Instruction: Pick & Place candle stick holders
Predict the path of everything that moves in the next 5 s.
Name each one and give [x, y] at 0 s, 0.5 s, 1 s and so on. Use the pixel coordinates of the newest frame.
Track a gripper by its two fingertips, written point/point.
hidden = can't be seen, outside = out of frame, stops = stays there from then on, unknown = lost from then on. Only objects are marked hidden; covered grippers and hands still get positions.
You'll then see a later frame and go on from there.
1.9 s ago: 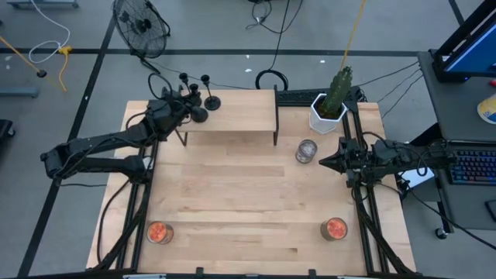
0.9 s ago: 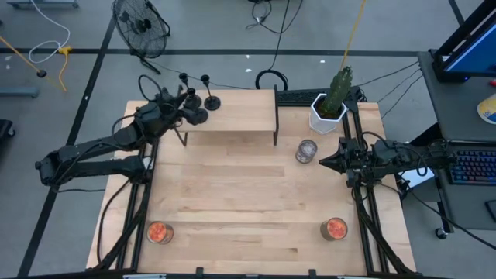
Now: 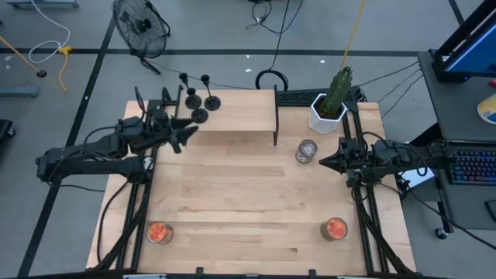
robot's left gripper: [194, 118]/[198, 125] [202, 151]/[199, 157] [201, 190]/[200, 192] [176, 227]/[182, 226] [174, 226]/[181, 225] [172, 204]/[178, 207] [161, 187]/[169, 192] [156, 182]/[164, 190] [158, 188]/[165, 199] [151, 196]/[155, 209] [153, 206]/[153, 221]

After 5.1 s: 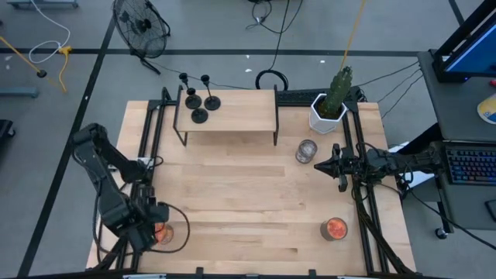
orange candle in glass jar: [160, 232] [160, 232] [160, 232] [165, 231] [171, 228] [177, 226] [194, 212] [214, 197] [233, 186] [248, 179] [252, 176]
robot's left gripper: [153, 208]/[153, 223] [155, 207]/[155, 221] [158, 207]/[158, 220] [162, 215]/[161, 226] [166, 221]/[166, 221] [173, 217]/[173, 217] [190, 201]/[190, 201] [209, 185]/[209, 185] [224, 174]/[224, 174] [241, 168]/[241, 168] [243, 165]/[243, 165]
robot's right gripper: [315, 166]/[315, 166] [315, 166]/[315, 166] [315, 165]/[315, 165] [315, 165]/[315, 165] [315, 165]/[315, 165] [315, 165]/[315, 165] [316, 165]/[316, 165] [319, 161]/[319, 161] [309, 165]/[308, 164] [295, 174]/[293, 167] [281, 182]/[278, 168]

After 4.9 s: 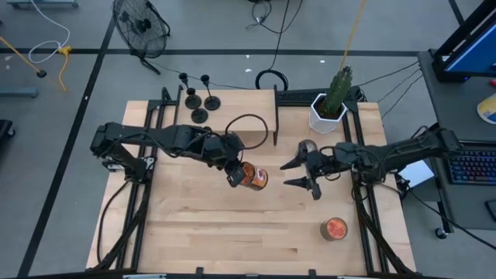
orange candle in glass jar: [252, 176] [252, 175] [252, 175] [252, 175] [253, 175] [255, 175] [256, 174] [256, 174] [256, 174] [256, 163] [255, 147]
robot's left gripper: [243, 165]/[243, 165] [243, 163]/[243, 163] [243, 163]/[243, 163] [243, 163]/[243, 163] [245, 162]/[245, 162] [251, 160]/[251, 160] [247, 162]/[247, 162] [247, 162]/[247, 162] [250, 158]/[252, 161] [233, 150]/[237, 156] [224, 163]/[227, 168]
robot's right gripper: [284, 181]/[280, 168] [270, 185]/[266, 168] [259, 182]/[257, 165] [255, 183]/[253, 166] [254, 184]/[252, 163] [249, 187]/[248, 165] [248, 185]/[246, 164] [247, 185]/[246, 166] [247, 185]/[246, 166] [247, 181]/[247, 162] [246, 146]/[249, 128]

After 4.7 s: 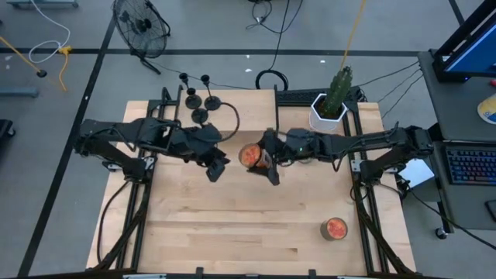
orange candle in glass jar: [255, 157] [254, 140] [254, 122] [253, 112] [253, 106] [253, 101] [252, 99] [254, 97] stops
robot's left gripper: [227, 154]/[230, 160] [223, 167]/[225, 173] [219, 171]/[221, 177] [203, 167]/[204, 172] [185, 160]/[185, 165] stops
robot's right gripper: [247, 168]/[247, 149] [245, 131]/[251, 114] [243, 122]/[252, 106] [241, 112]/[252, 99] [239, 106]/[253, 96] [242, 99]/[257, 91] [242, 102]/[256, 94] [244, 98]/[259, 89] stops

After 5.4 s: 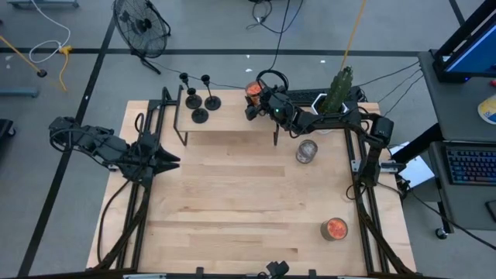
robot's right gripper: [247, 95]/[261, 86] [247, 95]/[261, 87] [247, 95]/[261, 86] [247, 94]/[262, 86] [247, 95]/[261, 87] [247, 95]/[262, 86] [248, 90]/[264, 80] [253, 93]/[270, 81] [267, 118]/[281, 101] [274, 130]/[285, 111] [285, 138]/[297, 121]

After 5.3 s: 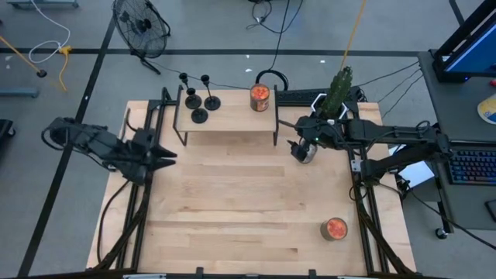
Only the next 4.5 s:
robot's left gripper: [180, 157]/[179, 163] [171, 149]/[170, 155] [173, 152]/[171, 158] [177, 157]/[175, 162] [183, 162]/[182, 168] stops
robot's right gripper: [288, 140]/[299, 122] [294, 142]/[306, 125] [296, 145]/[309, 128] [299, 147]/[311, 131] [301, 144]/[314, 128] [302, 150]/[314, 134] [303, 150]/[315, 134] [304, 153]/[315, 138] [304, 154]/[312, 136] [303, 154]/[311, 136]

